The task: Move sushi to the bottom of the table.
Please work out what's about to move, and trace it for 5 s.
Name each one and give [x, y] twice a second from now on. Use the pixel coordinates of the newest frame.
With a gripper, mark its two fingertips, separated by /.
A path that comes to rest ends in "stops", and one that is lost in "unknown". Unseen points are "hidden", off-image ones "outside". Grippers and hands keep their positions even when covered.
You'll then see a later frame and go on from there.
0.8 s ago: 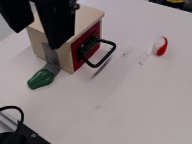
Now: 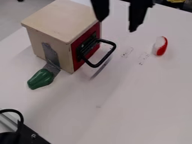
black gripper: [101, 21]/[132, 31] [133, 33]/[158, 40] [151, 36]/[171, 41] [151, 38]/[171, 43] [151, 40]/[171, 46] [151, 43]/[171, 48] [151, 46]/[169, 51] [152, 50]/[167, 54] outside outside outside

